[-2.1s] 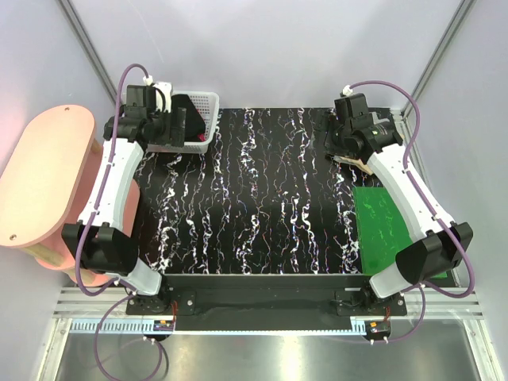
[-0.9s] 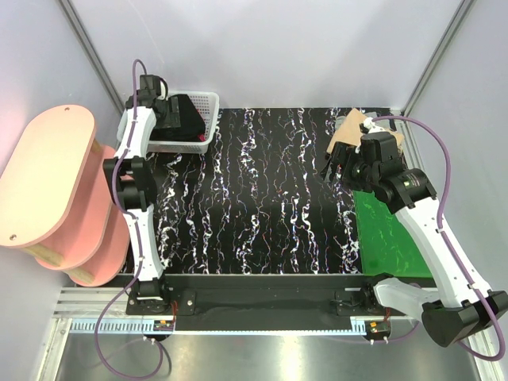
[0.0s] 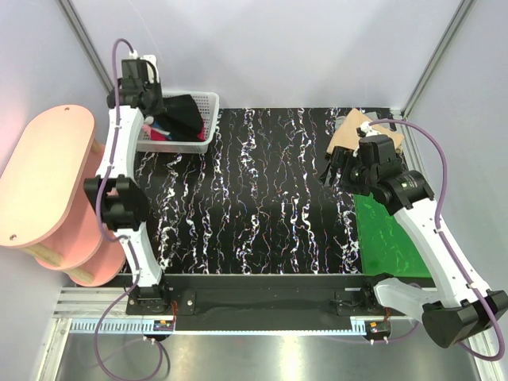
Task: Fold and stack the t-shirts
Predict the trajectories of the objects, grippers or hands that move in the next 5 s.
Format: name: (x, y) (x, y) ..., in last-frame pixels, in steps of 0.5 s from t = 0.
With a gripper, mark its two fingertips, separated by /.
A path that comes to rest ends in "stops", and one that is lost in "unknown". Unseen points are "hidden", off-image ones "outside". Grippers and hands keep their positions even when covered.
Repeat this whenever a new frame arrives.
black t-shirt with daisy print: (176, 115) (189, 130) (247, 200) (252, 206) (252, 206) (252, 206) (252, 207) (252, 211) (273, 169) (303, 148) (217, 192)
left gripper: (159, 110)/(159, 113) (207, 118)/(204, 123) (223, 165)/(220, 169) (222, 209)/(210, 219) (219, 212)/(205, 228) (229, 218)/(214, 238) (236, 219)/(221, 242) (223, 190)/(211, 200) (208, 188)/(195, 195) (230, 196)/(218, 204) (214, 171)/(202, 180)
right gripper: (321, 179)/(331, 186) (323, 186)/(332, 192) (323, 187)/(333, 194) (299, 178)/(310, 184) (260, 160)/(278, 167) (254, 150)/(275, 164) (255, 156)/(274, 161) (265, 157)/(271, 159) (288, 117)/(292, 120) (302, 113)/(306, 117) (249, 130)/(252, 133)

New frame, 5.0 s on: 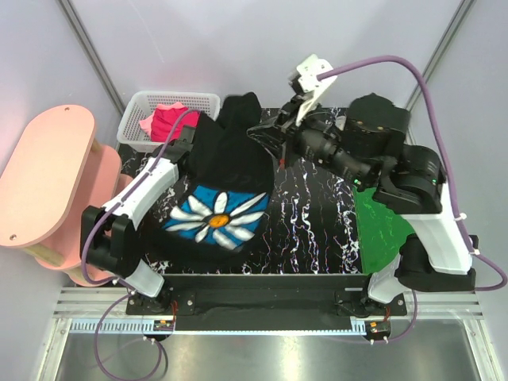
black t-shirt with daisy print: (216, 190) (265, 206) (310, 201) (310, 206) (311, 202) (311, 202) (311, 202) (311, 202) (311, 202) (310, 201) (300, 191)
left gripper: (214, 171)/(202, 179) (207, 183)/(192, 188) (217, 192)/(203, 195) (238, 197)/(226, 204) (258, 194)/(246, 204) (269, 200)/(255, 211) (271, 205)/(254, 216) (269, 210)/(251, 223) (274, 205)/(261, 217) (278, 204)/(272, 211) (269, 164)/(265, 169)
right gripper: (248, 131)/(251, 134) (286, 126)/(290, 129) (297, 159)/(306, 162) (281, 205)/(299, 207) (282, 259)/(306, 252) (284, 267)/(311, 259) (288, 259)/(314, 253) (293, 249)/(315, 246) (295, 238)/(312, 236) (297, 232)/(307, 232) (305, 207)/(311, 209)

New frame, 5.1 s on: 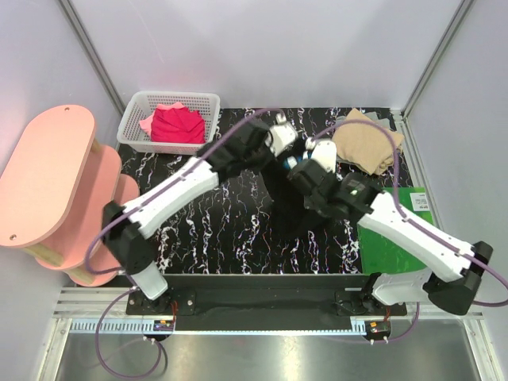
black t-shirt with daisy print: (298, 190) (296, 181) (325, 211) (320, 218) (287, 202) (287, 177) (288, 162) (293, 159) (286, 160) (247, 172) (250, 201)
left gripper: (268, 160)/(264, 164) (207, 131)/(201, 137) (174, 159)/(161, 169) (237, 201)/(222, 211) (241, 202)/(223, 217) (299, 221)/(269, 228) (305, 193)/(276, 197) (268, 187)/(262, 189) (225, 135)/(219, 136) (136, 109)/(131, 111) (151, 131)/(146, 134)
right gripper: (306, 204)/(311, 206) (344, 144)/(347, 148) (357, 143)/(360, 147) (309, 144)/(312, 149) (280, 118)/(283, 122) (278, 78)/(281, 82) (289, 79)/(292, 83) (304, 83)/(306, 88) (304, 83)/(306, 88) (315, 141)/(317, 144) (325, 154)/(328, 158)

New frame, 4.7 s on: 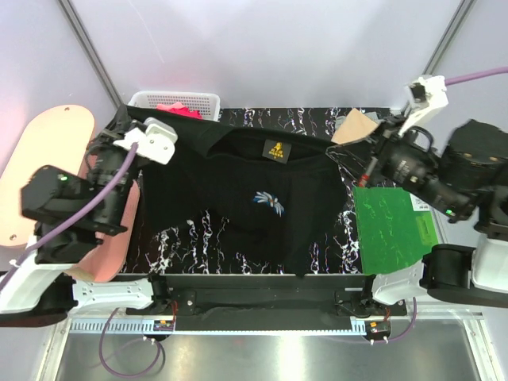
black t-shirt with daisy print: (242, 190) (256, 209) (258, 211) (270, 204) (275, 202) (275, 202) (275, 202) (275, 203) (276, 210) (278, 217) (274, 221)
left gripper: (125, 106)/(121, 108) (170, 151)/(165, 153) (218, 128)/(210, 130) (232, 85)/(209, 95) (245, 162)/(214, 170) (252, 214)/(219, 222) (249, 216)/(218, 225) (243, 214)/(213, 225) (239, 211)/(208, 221) (235, 206)/(204, 218) (221, 190)/(193, 205)
right gripper: (326, 149)/(329, 153) (324, 157)/(328, 161) (318, 167)/(325, 169) (331, 165)/(345, 168) (313, 172)/(336, 172) (288, 164)/(315, 164) (292, 160)/(317, 161) (301, 169)/(325, 171) (308, 181)/(331, 183) (314, 191)/(336, 194) (308, 174)/(330, 178)

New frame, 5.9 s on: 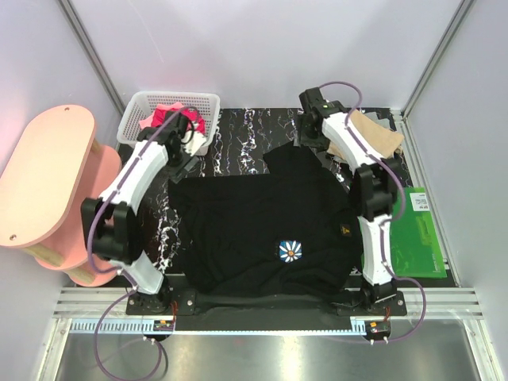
black t-shirt with daisy print: (267, 228) (267, 228) (267, 228) (267, 228) (267, 228) (267, 228) (265, 223) (261, 214) (262, 201) (268, 185) (261, 215)
left gripper: (196, 161)/(175, 181) (192, 169)/(170, 180) (187, 176)/(166, 180) (183, 183)/(163, 180) (182, 186)/(165, 182) (178, 183)/(170, 181) (175, 171)/(170, 169) (169, 158)/(165, 156) (153, 146)/(149, 145) (125, 136)/(121, 137) (105, 153)/(101, 150)
right gripper: (296, 144)/(320, 148) (299, 140)/(320, 148) (303, 136)/(320, 148) (304, 134)/(318, 148) (296, 140)/(309, 144) (298, 144)/(305, 145) (299, 134)/(304, 134) (305, 119)/(309, 121) (330, 111)/(334, 113) (374, 111)/(377, 115) (404, 144)/(406, 148)

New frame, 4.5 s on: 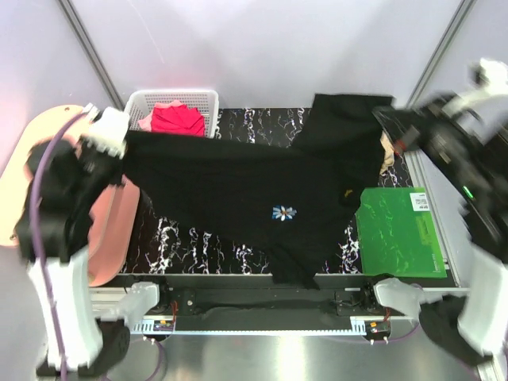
black t-shirt with daisy print: (268, 183) (262, 216) (250, 206) (246, 208) (244, 217) stops
left gripper: (126, 135)/(122, 137) (103, 152)/(99, 149) (154, 159)/(150, 160) (163, 169)/(159, 169) (165, 188)/(161, 188) (176, 192)/(162, 206) (187, 181)/(171, 201) (195, 171)/(184, 186) (205, 178)/(193, 190) (195, 198)/(183, 210) (185, 225)/(172, 239)
right gripper: (373, 110)/(375, 113) (406, 146)/(408, 150) (346, 114)/(350, 118) (328, 132)/(333, 134) (328, 165)/(336, 167) (315, 178)/(334, 182) (308, 171)/(332, 175) (307, 165)/(329, 168) (307, 170)/(331, 172) stops

